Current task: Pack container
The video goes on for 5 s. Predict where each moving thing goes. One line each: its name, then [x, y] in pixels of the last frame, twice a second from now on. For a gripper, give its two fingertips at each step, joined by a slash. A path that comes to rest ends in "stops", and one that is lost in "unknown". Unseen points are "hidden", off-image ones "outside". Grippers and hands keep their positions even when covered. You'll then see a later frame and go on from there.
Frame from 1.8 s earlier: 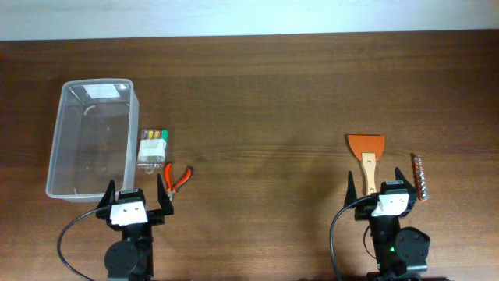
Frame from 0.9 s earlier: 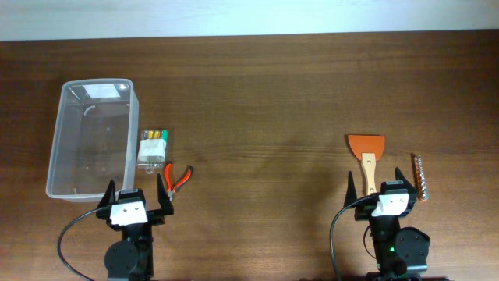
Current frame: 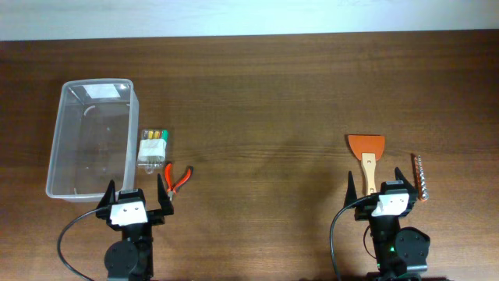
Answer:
robot's left gripper: [113, 182]/[157, 176] [113, 182]/[157, 176] [113, 182]/[157, 176] [116, 182]/[159, 177] [107, 170]/[154, 165] [113, 176]/[152, 159] [75, 205]/[93, 165] [74, 209]/[89, 171] [80, 212]/[95, 178] [81, 208]/[92, 182] [83, 213]/[95, 187]
robot's right gripper: [351, 173]/[393, 169] [351, 173]/[393, 169] [351, 173]/[393, 169] [351, 172]/[391, 171] [344, 167]/[379, 168] [343, 166]/[383, 169] [339, 162]/[377, 164] stops

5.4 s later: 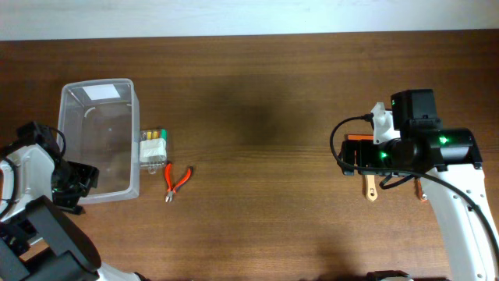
clear plastic container: [98, 140] [98, 140] [107, 138] [115, 134] [130, 127] [200, 122] [256, 127] [259, 160] stops
clear pack of small coloured screwdrivers: [154, 150] [154, 150] [165, 151] [174, 152] stops
robot's left gripper: [82, 211]/[92, 188] [84, 206]/[90, 192] [86, 202]/[90, 194] [88, 193]/[88, 192] [90, 174]/[90, 173] [118, 112]/[119, 111] [195, 129]/[196, 129] [197, 150]/[198, 150] [201, 147]/[202, 147] [201, 149]/[202, 149] [190, 152]/[206, 153]

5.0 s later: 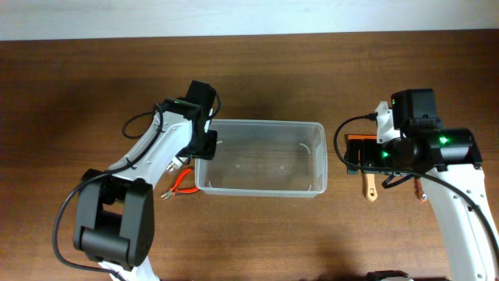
clear pack of small coloured screwdrivers: [175, 152] [175, 152] [175, 152] [175, 152] [175, 152] [175, 153] [175, 153] [175, 152] [175, 152] [173, 141] [195, 133]
robot's left gripper: [190, 152]/[206, 153] [189, 137]/[210, 139] [168, 112]/[205, 117] [135, 115]/[171, 126] [155, 130]/[181, 147] [161, 145]/[186, 162] [163, 147]/[187, 163] [167, 149]/[184, 161] [167, 149]/[184, 161] [164, 140]/[182, 151] [151, 108]/[172, 118]

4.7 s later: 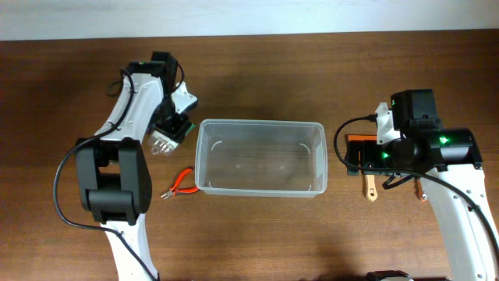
clear pack of small coloured screwdrivers: [172, 133] [211, 132] [251, 131] [246, 157] [242, 155] stops
robot's left gripper: [161, 129]/[180, 140] [161, 85]/[184, 96] [249, 121]/[260, 141] [243, 150]/[252, 169] [238, 145]/[247, 164] [233, 142]/[246, 168] [228, 131]/[244, 162] [145, 108]/[178, 134] [149, 150]/[178, 171] [154, 160]/[181, 180] [157, 167]/[183, 187]

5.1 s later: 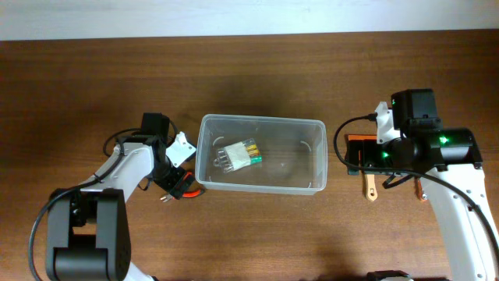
red-handled pliers: [182, 188] [180, 188] [176, 187] [172, 183] [161, 145] [223, 142] [235, 157] [230, 175] stops
robot's left gripper: [158, 169]/[184, 189] [167, 176]/[176, 182] [169, 177]/[174, 180] [169, 173]/[170, 174] [152, 131]/[154, 132] [232, 125]/[233, 127] [240, 147]/[240, 149] [234, 140]/[242, 161] [184, 85]/[213, 115] [60, 92]/[112, 95] [64, 93]/[114, 95]
robot's right gripper: [346, 161]/[387, 161] [346, 162]/[387, 162] [346, 162]/[387, 162] [346, 162]/[387, 162] [346, 162]/[387, 163] [346, 162]/[387, 163] [346, 162]/[387, 163] [346, 162]/[387, 163] [365, 152]/[367, 152] [352, 144]/[352, 144] [334, 153]/[334, 153]

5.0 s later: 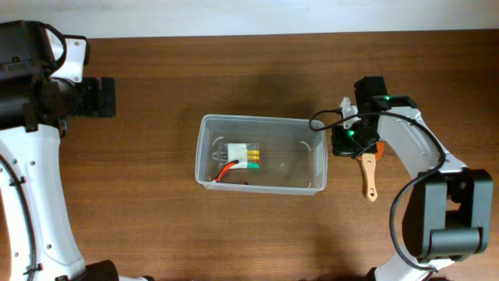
clear plastic container: [261, 154] [259, 154] [254, 154] [247, 154] [241, 154] stops
clear pack of small coloured screwdrivers: [237, 155] [234, 155] [229, 156] [222, 157] [217, 158] stops
red-handled pliers: [230, 175] [227, 175] [222, 175] [216, 176] [212, 177] stops
robot's left gripper: [64, 93]/[114, 95] [64, 93]/[114, 95] [64, 93]/[114, 95] [64, 93]/[114, 95] [64, 93]/[114, 95] [64, 93]/[114, 96] [72, 93]/[120, 96] stops
robot's right gripper: [335, 153]/[335, 153] [321, 151]/[321, 151] [316, 143]/[316, 143] [308, 140]/[309, 140] [323, 136]/[332, 135] [405, 147]/[425, 155] [410, 182]/[455, 202] [380, 181]/[417, 198] [364, 175]/[399, 184] [355, 169]/[390, 170] [354, 177]/[388, 176]

